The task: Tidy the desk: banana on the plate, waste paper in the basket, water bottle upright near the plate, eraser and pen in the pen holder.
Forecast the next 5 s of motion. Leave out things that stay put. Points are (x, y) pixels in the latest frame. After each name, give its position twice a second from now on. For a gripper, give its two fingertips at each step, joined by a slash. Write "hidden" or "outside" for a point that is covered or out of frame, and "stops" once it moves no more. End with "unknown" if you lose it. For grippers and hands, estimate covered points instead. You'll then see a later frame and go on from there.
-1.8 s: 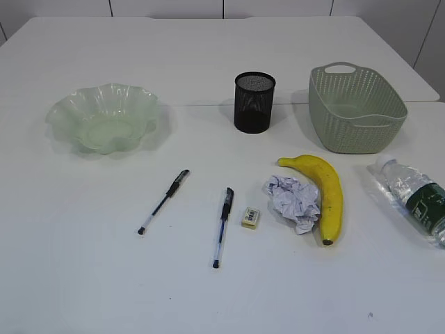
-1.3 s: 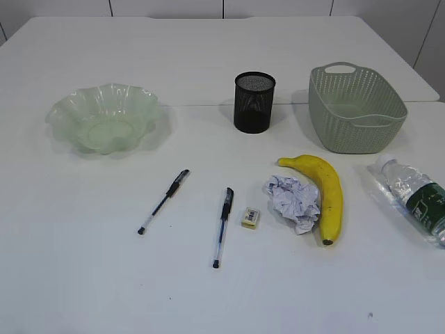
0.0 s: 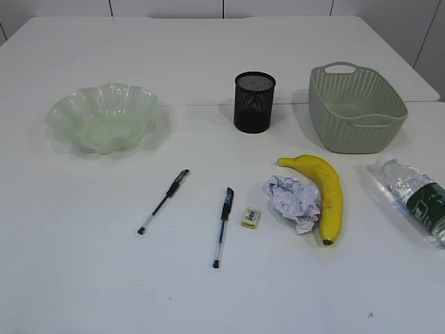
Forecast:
robot's right gripper: outside outside (404, 95)/outside (340, 99)/(381, 92) (315, 138)/(350, 129) (315, 163)/(346, 151) (304, 155)/(334, 143) (302, 162)/(331, 150) (303, 179)/(330, 166) (302, 178)/(330, 166) (308, 175)/(336, 164)

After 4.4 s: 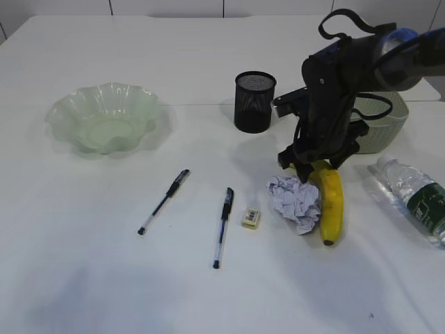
yellow banana: (327, 191) (327, 191) (327, 191) (327, 191) (321, 192) (308, 177) (293, 144) (279, 111) (256, 81) (225, 54) (203, 31)
crumpled white paper: (294, 202) (294, 202) (294, 202) (294, 202) (284, 200) (272, 198) (271, 198) stops
robot's left gripper: outside outside outside outside outside outside outside outside outside (60, 108)/(81, 105) (99, 63)/(115, 55)
robot's right gripper: (302, 179)/(330, 167) (303, 176)/(331, 164) (310, 174)/(339, 163) (304, 174)/(332, 164) (302, 180)/(326, 172) (305, 174)/(320, 169) (298, 138)/(314, 134) (279, 100)/(294, 98) (246, 70)/(261, 70) (209, 44)/(221, 44) (180, 8)/(192, 11)

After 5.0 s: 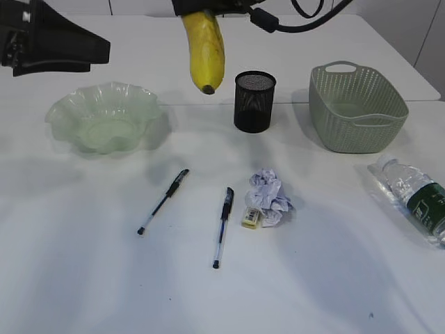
yellow banana: (201, 29) (193, 23) (186, 16) (179, 9) (172, 3) (172, 2) (172, 2) (177, 5) (182, 7) stops
robot's left gripper: (100, 61)/(115, 52) (100, 57)/(115, 48) (105, 48)/(119, 35) (106, 26)/outside (143, 13)/outside (168, 22)/outside (179, 20)/outside (189, 25)/outside (192, 23)/outside stops
robot's right gripper: (178, 6)/(190, 10) outside/(179, 4) outside/(171, 0) outside outside outside outside outside outside outside outside

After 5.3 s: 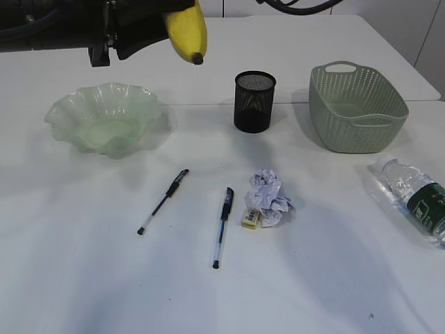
yellow banana: (184, 12) (186, 16) (186, 19) (168, 15) (126, 10) (71, 22) (38, 49) (36, 74) (45, 65) (55, 39) (77, 50)
robot's left gripper: (192, 25)/(198, 5) (193, 28)/(199, 9) (194, 31)/(201, 12) (175, 26)/(181, 8) (132, 19)/(137, 2) (67, 37)/(75, 24) (38, 67)/(51, 64) (37, 103)/(50, 104) (44, 95)/(57, 91) (62, 53)/(74, 49) (81, 82)/(92, 79)
robot's right gripper: outside outside outside outside outside outside/(204, 1) (217, 35)/(236, 35) (237, 53)/(257, 47) (238, 53)/(257, 48) (239, 54)/(258, 48) (243, 56)/(262, 50)

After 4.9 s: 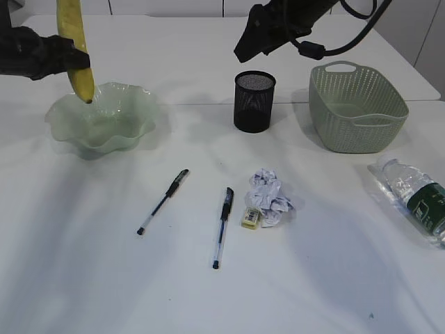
yellow banana: (74, 41) (83, 79) (85, 87) (83, 87) (83, 88) (94, 96) (119, 113) stops
robot's left gripper: (78, 68)/(89, 65) (86, 103)/(97, 100) (88, 109)/(98, 106) (87, 110)/(99, 106) (85, 109)/(97, 105) (88, 115)/(102, 109) (92, 113)/(108, 105) (97, 75)/(112, 68) (86, 4)/outside outside outside
robot's right gripper: (242, 56)/(262, 50) (246, 58)/(266, 51) (246, 58)/(266, 51) (246, 58)/(266, 51) (246, 58)/(267, 52) (248, 58)/(270, 54) (248, 58)/(271, 54) (249, 72)/(274, 72) (263, 119)/(290, 121) (251, 145)/(278, 147) (252, 156)/(280, 153)

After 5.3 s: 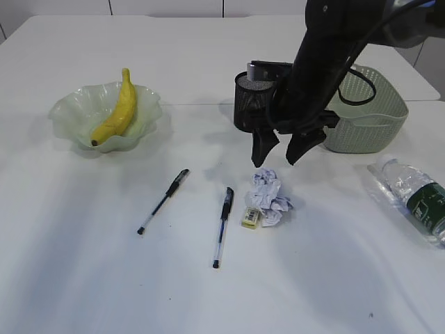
crumpled white paper: (268, 198) (268, 198) (268, 198) (268, 198) (269, 197) (270, 194) (271, 190) (264, 165) (258, 119) (294, 90) (339, 66)
robot's right gripper: (256, 164)/(285, 161) (258, 178)/(287, 177) (257, 179)/(287, 177) (253, 183)/(283, 182) (256, 183)/(282, 182) (271, 183)/(274, 182) (276, 181)/(276, 181) (269, 154)/(269, 154) (264, 111)/(264, 111) (293, 40)/(293, 40) (369, 24)/(369, 24)

